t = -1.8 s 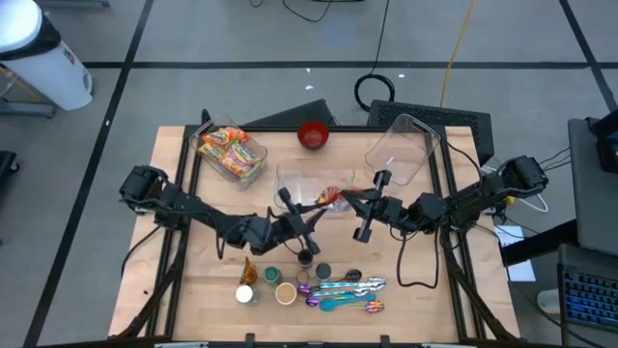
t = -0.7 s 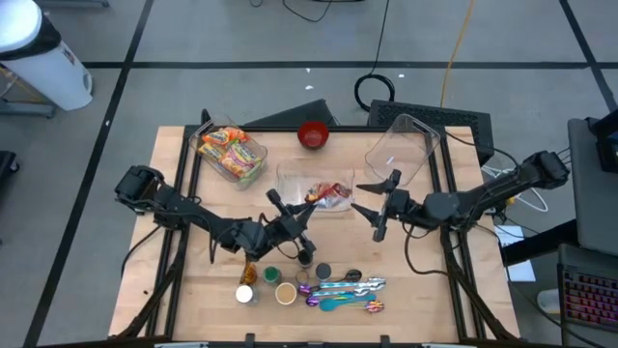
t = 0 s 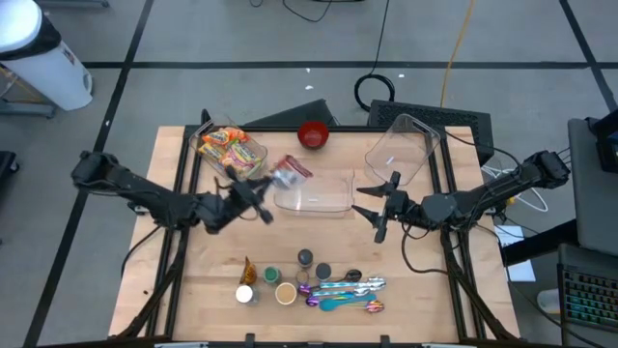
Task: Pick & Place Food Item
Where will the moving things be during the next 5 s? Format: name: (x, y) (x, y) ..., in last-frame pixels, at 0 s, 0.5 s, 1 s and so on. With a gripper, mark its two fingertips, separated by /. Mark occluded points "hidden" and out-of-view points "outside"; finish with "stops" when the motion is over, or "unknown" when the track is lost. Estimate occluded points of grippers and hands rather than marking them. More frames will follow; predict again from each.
red and white snack packet: (290, 172) (241, 150) (226, 138) (224, 137) (227, 141) (232, 145) (233, 145) (232, 152) (225, 156) (223, 155) (221, 152)
robot's left gripper: (275, 175)/(275, 175) (228, 150)/(228, 150) (215, 138)/(215, 138) (221, 147)/(222, 147) (228, 151)/(230, 152) (218, 146)/(231, 152) (219, 134)/(234, 142) (233, 138)/(248, 144) (206, 139)/(222, 143) (210, 140)/(225, 145) (225, 137)/(239, 143)

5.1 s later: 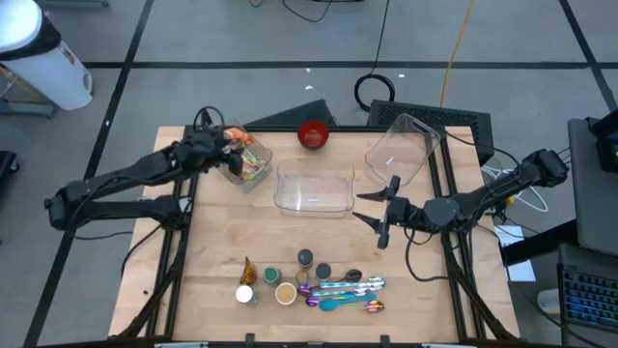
black-lidded jar with purple label: (323, 274) (323, 274) (323, 274) (322, 276) (321, 274) (321, 272) (328, 266) (337, 249) (346, 228) (356, 194) (348, 180)
robot's left gripper: (232, 140)/(245, 148) (256, 167)/(264, 181) (258, 182)/(262, 200) stops
robot's right gripper: (353, 212)/(356, 197) (344, 256)/(342, 241) (332, 276)/(328, 255) (323, 284)/(318, 263) (321, 280)/(318, 263) (320, 278)/(318, 265) (330, 270)/(327, 256) (340, 259)/(337, 245) (346, 236)/(346, 221) (359, 194)/(363, 181) (346, 179)/(350, 169)

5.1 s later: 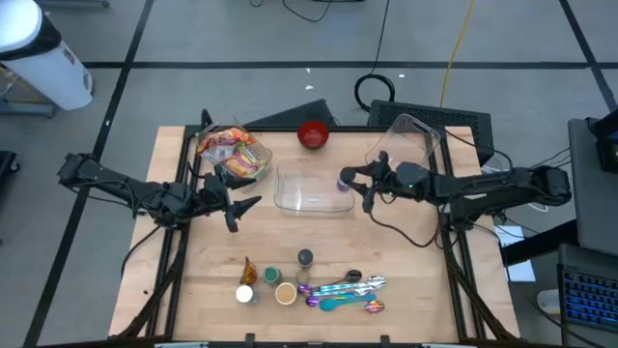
robot's right gripper: (345, 178)/(349, 168) (338, 171)/(343, 162) (336, 172)/(342, 163) (336, 172)/(343, 162) (336, 173)/(343, 162) (336, 173)/(344, 161) (336, 186)/(342, 170) (340, 233)/(340, 214) (325, 251)/(324, 232) (314, 268)/(310, 246) (306, 266)/(304, 245)

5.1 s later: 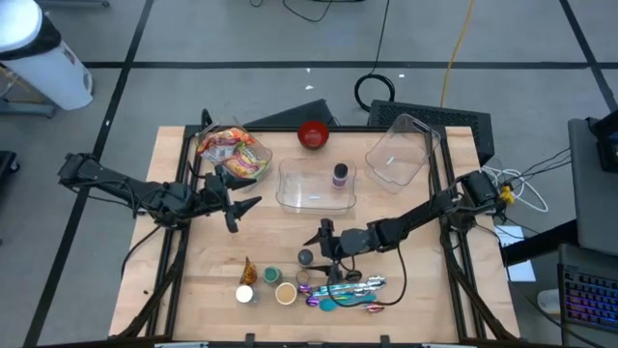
black-lidded jar of reddish spice: (305, 259) (305, 259) (305, 259) (305, 259) (305, 258) (308, 255) (320, 225) (338, 194) (346, 189) (347, 195) (346, 196)
robot's right gripper: (306, 266)/(303, 245) (306, 270)/(303, 248) (307, 264)/(301, 241) (305, 268)/(300, 247) (306, 266)/(302, 248) (306, 263)/(303, 249) (321, 235)/(319, 221) (338, 191)/(340, 178) (344, 188)/(347, 177) (345, 196)/(348, 185) (345, 199)/(348, 188)

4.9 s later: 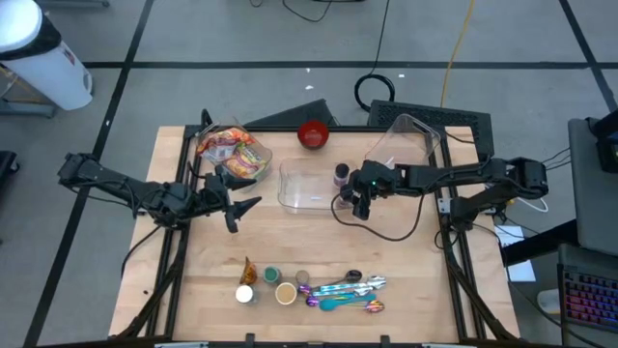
small orange-brown packet: (248, 273) (248, 273) (248, 273) (248, 273) (248, 273) (248, 273) hidden hidden hidden (240, 256) (254, 231)
robot's left gripper: (257, 181)/(262, 197) (257, 181)/(262, 197) (257, 181)/(262, 197) (257, 181)/(262, 197) (263, 192)/(265, 208) (260, 236)/(264, 253) (243, 248)/(254, 262) (236, 251)/(249, 262) (240, 259)/(248, 265) (240, 253)/(241, 254) (257, 223)/(257, 223)
robot's right gripper: (345, 199)/(348, 188) (345, 200)/(348, 188) (345, 201)/(347, 187) (345, 200)/(348, 184) (351, 214)/(351, 196) (367, 243)/(362, 223) (363, 243)/(358, 224) stops

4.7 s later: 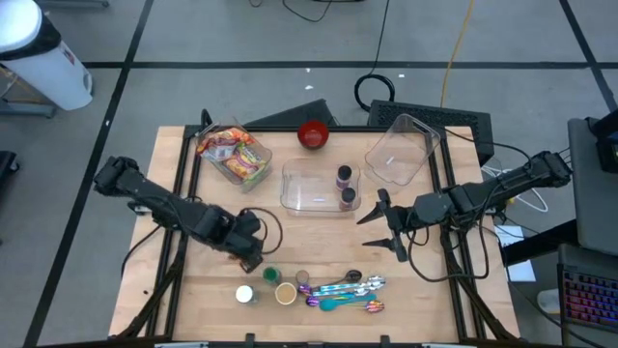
small orange-brown packet: (240, 256) (264, 215) (287, 174) (294, 171) stops
robot's left gripper: (245, 244)/(245, 245) (269, 202)/(269, 202) (285, 161)/(285, 161) (296, 167)/(297, 168) (296, 168)/(296, 168) (298, 170)/(299, 171) (296, 165)/(298, 167) (293, 161)/(299, 169) (287, 228)/(287, 243) (272, 285)/(270, 302) (239, 280)/(242, 295)

